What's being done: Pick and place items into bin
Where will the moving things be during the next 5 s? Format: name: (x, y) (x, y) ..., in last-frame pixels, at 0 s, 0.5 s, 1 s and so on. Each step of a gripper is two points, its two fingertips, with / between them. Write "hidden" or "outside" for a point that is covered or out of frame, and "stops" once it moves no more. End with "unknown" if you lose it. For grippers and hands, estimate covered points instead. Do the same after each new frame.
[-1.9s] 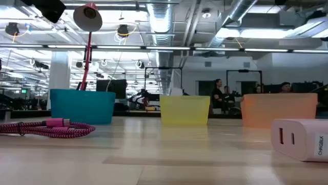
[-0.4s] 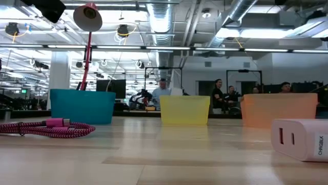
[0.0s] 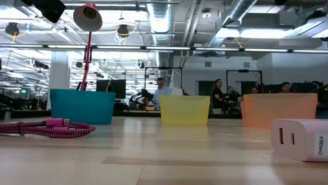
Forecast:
robot's left gripper: (65, 8)/(65, 8) (68, 4)/(68, 4) outside outside outside outside outside (75, 36)/(62, 26) (50, 106)/(34, 102) (44, 112)/(28, 107) (50, 125)/(35, 124)

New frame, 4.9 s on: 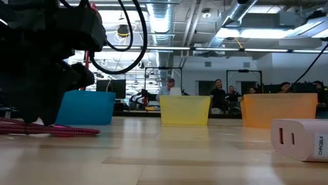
pink braided cable: (43, 128) (43, 127) (44, 126) (46, 125) (84, 82) (93, 43) (93, 37) (87, 56) (86, 80) hidden hidden
robot's left gripper: (47, 125)/(31, 122) (49, 126)/(34, 125) (51, 130)/(38, 131) (48, 132)/(44, 132) (85, 85)/(85, 85) (94, 47)/(94, 47) (95, 35)/(95, 36) (84, 63)/(84, 63) (86, 85)/(86, 85) (86, 93)/(86, 93) (87, 100)/(87, 100)

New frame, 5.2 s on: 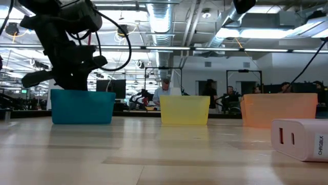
pale pink USB charger: (303, 140) (303, 140) (303, 140) (303, 140) (303, 140) (303, 140) (303, 140) (303, 140) (303, 140) (305, 140) (315, 142)
robot's left gripper: (84, 103)/(84, 103) (87, 105)/(83, 106) (99, 96)/(95, 99) (117, 55)/(114, 56) (133, 27)/(131, 27) (133, 27)/(131, 28) (133, 28)/(131, 28) (132, 29)/(130, 29) (129, 31)/(128, 32) (127, 33)/(126, 34) (127, 34)/(125, 34)
robot's right gripper: outside outside outside outside outside outside outside/(298, 57) outside/(293, 92) outside/(290, 105) outside/(284, 110) outside/(287, 128)

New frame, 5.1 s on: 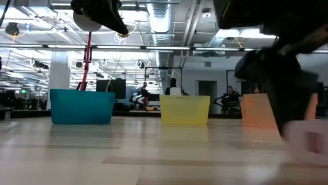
pale pink USB charger: (317, 142) hidden hidden hidden hidden hidden hidden hidden hidden hidden (251, 89)
robot's right gripper: outside/(294, 141) outside/(297, 155) outside outside outside outside outside outside outside outside (323, 115)/(290, 107)

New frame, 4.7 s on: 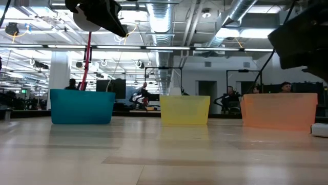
pale pink USB charger: hidden (251, 89) (206, 80) (179, 81) (181, 93) hidden hidden hidden hidden hidden hidden
robot's left gripper: (124, 36)/(122, 36) (124, 36)/(122, 36) (124, 36)/(122, 36) (112, 41)/(112, 41) (106, 33)/(106, 33) stops
robot's right gripper: outside (264, 96)/(248, 89) (204, 72)/(199, 65) (180, 84)/(179, 80) (182, 99)/(181, 94) (178, 102)/(178, 99) (184, 109)/(183, 105) (182, 113)/(182, 109) (179, 118)/(178, 111) (183, 113)/(182, 107) (180, 74)/(182, 72)

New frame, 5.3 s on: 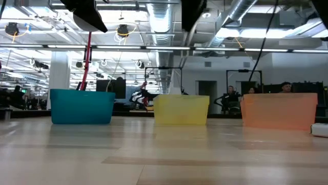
flat white box: (324, 131) (324, 131) (324, 131) (324, 131) (324, 131) (324, 131) (324, 131) (322, 130) (317, 130) stops
robot's left gripper: (106, 32)/(106, 32) (106, 32)/(106, 32) (100, 37)/(100, 37) (100, 37)/(100, 37) (99, 37)/(99, 37) (99, 37)/(99, 37) (99, 37)/(99, 37) (99, 37)/(99, 37) (110, 29)/(110, 29) (146, 29)/(146, 28) (223, 56)/(224, 47)
robot's right gripper: (185, 32)/(188, 34) outside (302, 13)/(306, 26) outside outside outside outside outside outside outside outside

